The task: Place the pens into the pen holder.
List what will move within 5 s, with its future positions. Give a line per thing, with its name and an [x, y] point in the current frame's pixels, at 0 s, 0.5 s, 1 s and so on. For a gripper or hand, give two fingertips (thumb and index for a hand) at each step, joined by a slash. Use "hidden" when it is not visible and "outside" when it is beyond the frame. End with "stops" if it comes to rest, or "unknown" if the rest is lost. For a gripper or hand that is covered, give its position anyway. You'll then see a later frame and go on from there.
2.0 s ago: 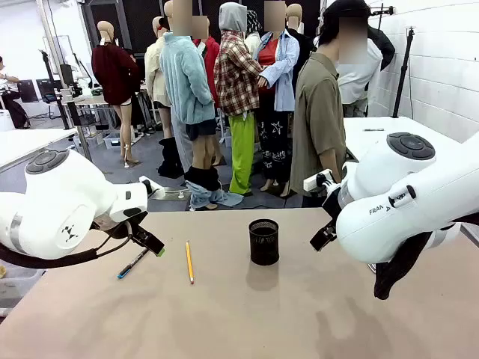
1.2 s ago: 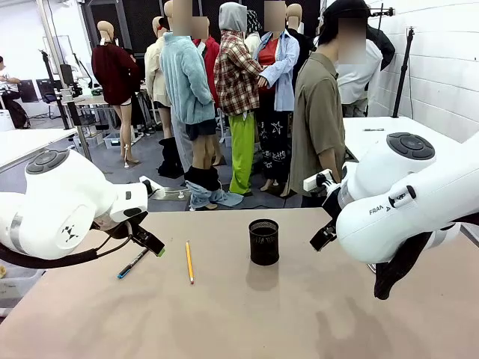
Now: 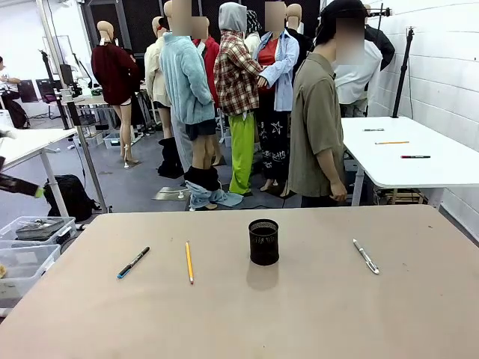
silver pen: [366, 257] [366, 257] [366, 257] [366, 257] [366, 257] [366, 257] [366, 257] [366, 257] [366, 257] [366, 257] [363, 242]
hand on the left: [346, 197]/[342, 200] [364, 167]/[356, 175] [402, 146]/[403, 152] outside outside [383, 125]/[386, 131] [365, 117]/[367, 122] [364, 120]/[367, 123] outside outside outside
robot's left gripper: [40, 195]/[9, 187] [30, 197]/outside stops
robot's right gripper: outside outside [446, 160]/[419, 176] [398, 177]/[380, 198] [386, 209]/[372, 230] [387, 216]/[372, 237] [374, 235]/[357, 251] [372, 245]/[354, 258] [375, 252]/[357, 263] [369, 254]/[361, 259] [362, 250]/[360, 252]

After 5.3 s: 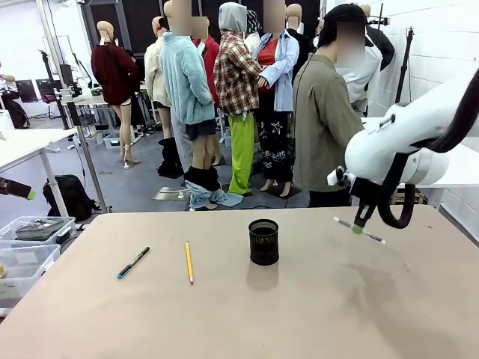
silver pen: [360, 230] [308, 198] [265, 195] [256, 200] [247, 208] [251, 214] [258, 230] [260, 236] stops
white and grey pen: hidden hidden hidden hidden [373, 129] [373, 129] [373, 129] hidden hidden [358, 125] [362, 125]
robot's right gripper: [357, 229]/[356, 231] [299, 188]/[299, 190] [265, 198]/[265, 200] [251, 200]/[251, 203] [246, 209]/[246, 211] [250, 215]/[250, 217] [252, 218]/[253, 222] [268, 204]/[268, 215] [359, 192]/[354, 204] [468, 225]/[454, 232] outside/[468, 233]

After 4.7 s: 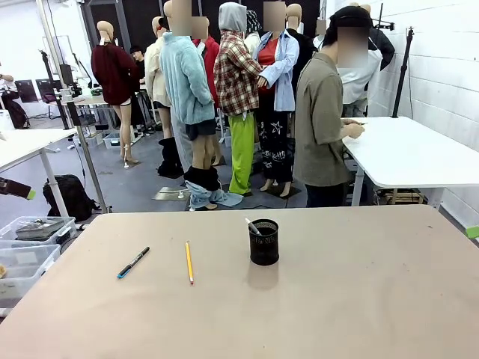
orange pencil: [356, 125] [358, 126] [347, 132] [318, 142] [297, 153] [290, 159] [279, 162] [252, 166] [236, 168] [236, 167] [234, 171]
black and red pen: hidden [362, 126] [347, 134] hidden hidden [294, 158] [285, 161] [255, 167] [239, 170] stops
white and grey pen: [358, 125] [364, 125] [347, 133] hidden hidden hidden [284, 161] [256, 167] [240, 169] stops
hand on the left: [361, 126]/[364, 130] [362, 125]/[366, 129] [350, 129]/[355, 135] [323, 140]/[327, 145] [300, 150]/[302, 155] [292, 155]/[292, 161] [284, 157]/[286, 164] [259, 161]/[266, 171] [244, 163]/[248, 174] [244, 162]/[247, 173] [242, 166]/[245, 176]
hand on the right: [354, 121]/[360, 124] [357, 122]/[362, 126] [346, 126]/[352, 131] [319, 136]/[324, 142] [304, 149]/[304, 155] [297, 156]/[296, 163] [294, 164]/[294, 172] [291, 189]/[292, 198] [315, 209]/[318, 215] stops
robot's left gripper: [31, 197]/outside [39, 195]/[8, 186] [101, 195]/[76, 180] [113, 203]/[89, 188] [147, 234]/[129, 221] [134, 240]/[117, 229] [138, 248]/[121, 237] [144, 262]/[127, 252] [144, 267]/[128, 258] [138, 266]/[130, 261] [138, 262]/[136, 261]

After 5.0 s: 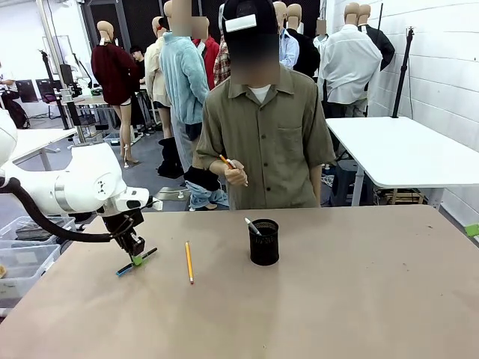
black and blue pen: [136, 261] [152, 226] [184, 215] [186, 200] [92, 174] [97, 170] [152, 160] [159, 155] [206, 166] [253, 189] [264, 202]
orange pencil: [234, 171] [251, 167] [258, 172] [266, 189] [269, 216] [268, 232] [268, 239] stops
black and red pen: [237, 171] [252, 169] [261, 176] [268, 194] [271, 218] [269, 235] [268, 242] stops
white and grey pen: [238, 171] [254, 168] [263, 174] [270, 192] [272, 217] [267, 234] [264, 241] stops
hand on the left: [242, 166]/[245, 176] [260, 162]/[261, 172] [270, 169]/[266, 177] [280, 190]/[273, 194] [285, 209]/[278, 214] [273, 185]/[273, 197] [264, 174]/[260, 179] [237, 203]/[234, 209] [228, 210]/[226, 217] [226, 209]/[224, 217] [230, 209]/[228, 217]
hand on the right: [316, 208]/[318, 215] [326, 209]/[329, 215] [329, 209]/[331, 215] [329, 209]/[331, 215] [329, 209]/[331, 215] [330, 209]/[332, 215] [331, 209]/[333, 215] [325, 209]/[328, 215] [319, 208]/[322, 215] [316, 208]/[319, 215] [320, 208]/[323, 215]
robot's left gripper: [138, 262]/[136, 261] [153, 229]/[152, 228] [185, 218]/[185, 217] [211, 214]/[211, 213] [100, 176]/[101, 175] [75, 178]/[76, 177] [149, 158]/[150, 157] [164, 158]/[165, 157] [201, 169]/[202, 168] [259, 190]/[261, 189] [265, 207]/[266, 206]

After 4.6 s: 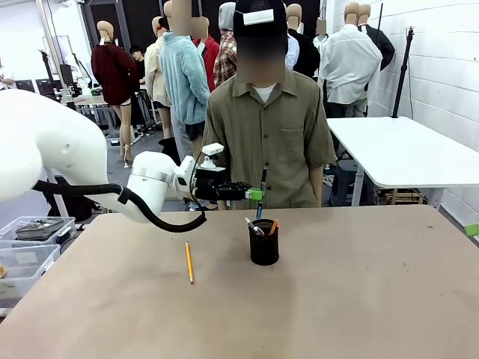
black and blue pen: [261, 194] [265, 204] [269, 214] [266, 240] stops
hand on the left: [226, 209]/[224, 217] [231, 209]/[229, 217] [237, 209]/[234, 216] stops
hand on the right: [316, 208]/[318, 215] [321, 208]/[324, 215] [327, 209]/[329, 215] stops
robot's left gripper: [262, 196]/[263, 195] [266, 209]/[267, 208] [269, 216]/[270, 215] [262, 210]/[266, 202] [221, 179]/[221, 173] [192, 189]/[183, 186] [194, 204]/[181, 205] [192, 230]/[177, 228] [195, 241]/[180, 238] [193, 257]/[175, 255] [200, 259]/[182, 258]

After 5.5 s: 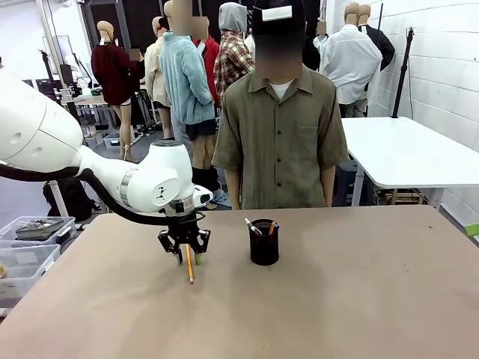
yellow pencil: [189, 263] [190, 253] [190, 243] [219, 212] [233, 180] [244, 176] [256, 177] [269, 186] [273, 198] [271, 206] [271, 212]
robot's left gripper: [198, 263]/[181, 262] [190, 263]/[186, 263] [191, 252]/[189, 252] [210, 214]/[208, 214] [238, 176]/[237, 176] [243, 181]/[242, 180] [256, 177]/[255, 176] [272, 192]/[271, 191] [274, 201]/[274, 200] [271, 209]/[270, 208] [270, 217]/[269, 217]

